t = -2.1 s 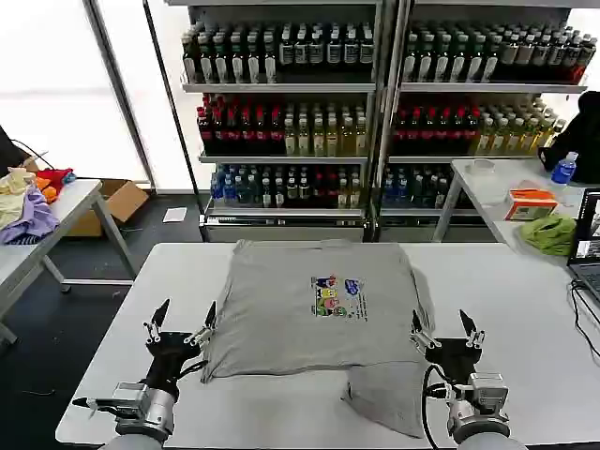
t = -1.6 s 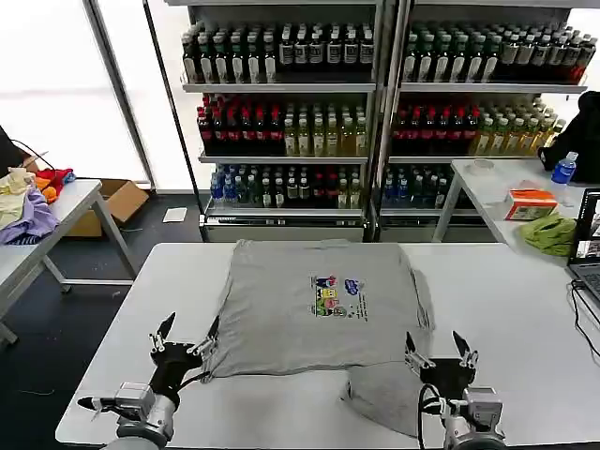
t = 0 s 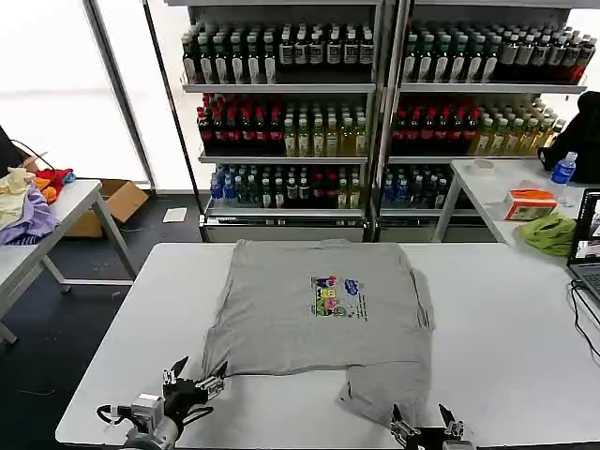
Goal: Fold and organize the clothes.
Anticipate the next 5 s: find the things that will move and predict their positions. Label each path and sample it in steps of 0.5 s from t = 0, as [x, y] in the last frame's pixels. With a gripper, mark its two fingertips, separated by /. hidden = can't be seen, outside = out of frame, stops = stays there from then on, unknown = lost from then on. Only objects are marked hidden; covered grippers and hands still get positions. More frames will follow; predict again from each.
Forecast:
gray printed T-shirt: [324, 317] [324, 316] [324, 316] [324, 315] [324, 312] [323, 299] [321, 284] stops
robot's left gripper: [192, 356]/[225, 359] [197, 360]/[222, 363] [212, 368]/[212, 368] [219, 370]/[219, 370] [225, 359]/[225, 359] [217, 321]/[217, 321] [224, 292]/[224, 292] [231, 278]/[231, 278] [218, 278]/[245, 279] [215, 277]/[243, 278] [212, 282]/[241, 283]
robot's right gripper: [398, 405]/[436, 404] [394, 410]/[431, 409] [413, 410]/[413, 410] [415, 403]/[415, 403] [420, 369]/[420, 369] [424, 318]/[424, 318] [417, 282]/[417, 282] [409, 265]/[409, 265] [390, 269]/[421, 267] [388, 264]/[418, 268] [390, 259]/[420, 266]

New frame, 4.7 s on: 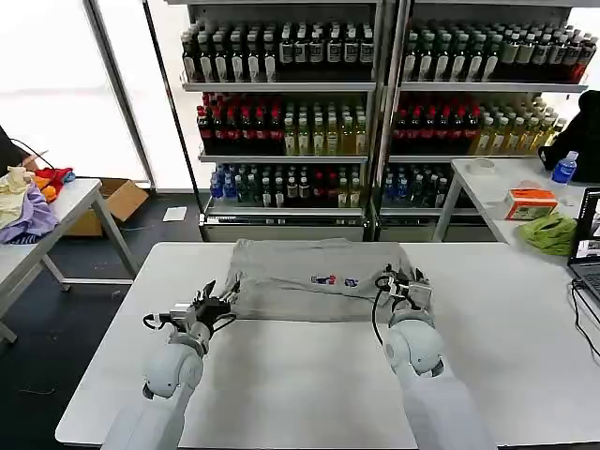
gray printed T-shirt: [324, 282] [324, 282] [324, 282] [324, 282] [324, 282] [324, 284] [326, 298] [329, 315] [331, 330] [331, 342] [332, 354]
robot's left gripper: [214, 280]/[242, 281] [212, 285]/[240, 286] [208, 293]/[238, 295] [211, 293]/[239, 296] [220, 300]/[229, 301] [227, 311]/[227, 311] [225, 319]/[225, 319] [216, 332]/[216, 332] [204, 363]/[204, 363] [190, 401]/[226, 407] [187, 391]/[224, 398]
robot's right gripper: [388, 263]/[418, 268] [394, 261]/[425, 267] [404, 288]/[436, 292] [408, 303]/[440, 306] [414, 313]/[436, 315] [423, 324]/[423, 324] [424, 329]/[424, 329] [433, 344]/[433, 344] [454, 381]/[454, 381] [436, 402]/[477, 406] [442, 363]/[485, 368]

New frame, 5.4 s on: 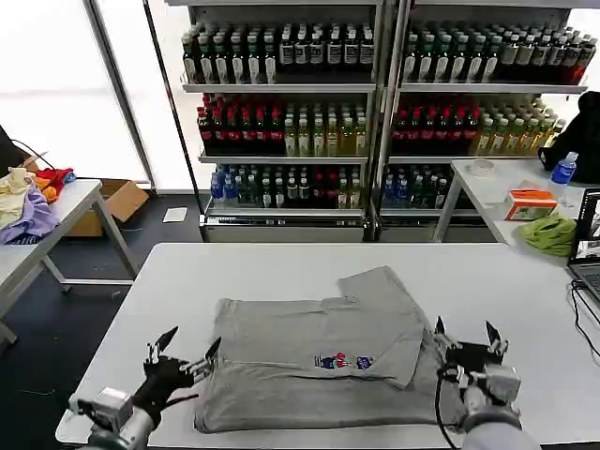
gray printed T-shirt: [332, 363] [332, 363] [332, 363] [332, 363] [332, 363] [332, 363] [329, 360] [325, 357] [324, 352] [321, 354] [320, 360]
robot's left gripper: [181, 334]/[217, 342] [181, 282]/[212, 289] [186, 272]/[214, 277] [203, 285]/[230, 291] [214, 293]/[241, 299] [221, 296]/[246, 303] [237, 306]/[237, 307] [235, 309]/[236, 309] [234, 298]/[234, 298] [227, 292]/[227, 292] [222, 314]/[222, 314]
robot's right gripper: [441, 307]/[481, 310] [416, 261]/[448, 256] [396, 252]/[423, 245] [386, 254]/[412, 248] [381, 261]/[406, 256] [375, 270]/[400, 266] [385, 276]/[385, 276] [390, 280]/[390, 280] [396, 264]/[396, 264] [397, 257]/[397, 257] [398, 287]/[398, 287]

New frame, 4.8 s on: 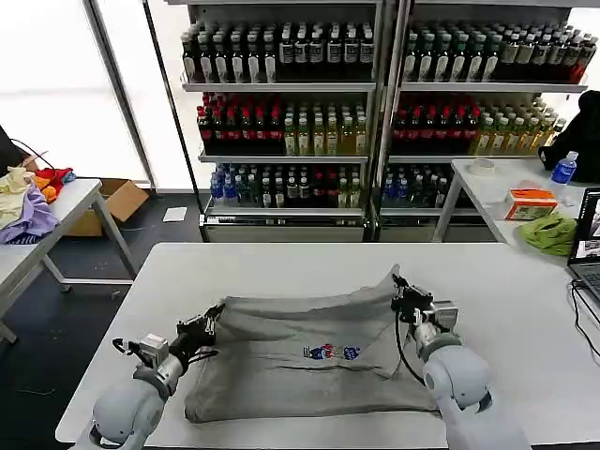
gray printed T-shirt: [320, 356] [320, 367] [320, 372] [321, 374] [322, 375] [322, 375] [322, 375] [321, 375] [321, 375] [268, 368] [233, 363]
robot's left gripper: [223, 302]/[223, 302] [222, 325]/[222, 325] [221, 332]/[221, 332] [218, 336]/[229, 340] [208, 337]/[235, 347] [195, 328]/[227, 337] [191, 344]/[223, 346] [209, 360]/[209, 360] [213, 366]/[213, 366] [185, 349]/[185, 349] [81, 317]/[81, 317]
robot's right gripper: [395, 276]/[395, 276] [403, 301]/[403, 301] [409, 331]/[409, 331] [414, 355]/[414, 355] [402, 371]/[436, 366] [407, 354]/[443, 351] [411, 333]/[449, 330] [412, 327]/[450, 324] [413, 323]/[450, 320] [410, 318]/[447, 315] [409, 309]/[446, 307]

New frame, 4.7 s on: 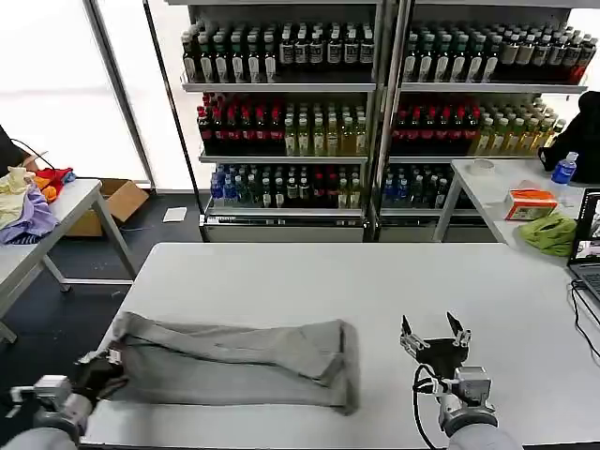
gray printed T-shirt: [232, 364] [233, 362] [234, 361] [236, 360] [241, 361] stops
robot's left gripper: [141, 339]/[141, 339] [83, 311]/[83, 311] [159, 313]/[159, 313] [217, 325]/[217, 325] [255, 328]/[255, 328] [274, 328]/[274, 328] [269, 328]/[299, 336] [291, 323]/[319, 326] [210, 304]/[238, 301] [176, 320]/[206, 315] [179, 335]/[208, 331]
robot's right gripper: [407, 313]/[444, 310] [413, 308]/[451, 306] [425, 315]/[464, 315] [432, 324]/[472, 325] [435, 329]/[475, 331] [435, 331]/[475, 333] [431, 332]/[471, 334] [429, 329]/[467, 330] [416, 322]/[453, 322] [415, 315]/[452, 315] [416, 315]/[453, 315]

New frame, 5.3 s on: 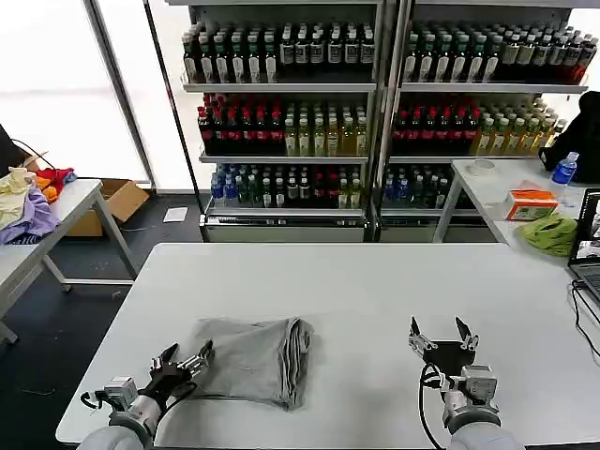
gray printed T-shirt: [245, 361] [246, 361] [239, 361] [180, 341] [133, 321] [168, 329] [238, 348] [265, 356] stops
robot's left gripper: [183, 340]/[205, 338] [202, 347]/[202, 347] [202, 344]/[202, 344] [145, 317]/[145, 317] [84, 285]/[84, 285] [169, 298]/[169, 298] [273, 333]/[304, 344] [326, 313]/[358, 322] [273, 286]/[304, 291] [211, 285]/[243, 287] [186, 294]/[220, 294]
robot's right gripper: [416, 315]/[453, 315] [417, 318]/[454, 318] [416, 315]/[453, 315] [413, 310]/[449, 310] [415, 311]/[452, 311] [425, 317]/[464, 319] [433, 330]/[472, 332] [431, 332]/[469, 334] [378, 331]/[411, 333] [326, 343]/[353, 343] [318, 344]/[318, 344]

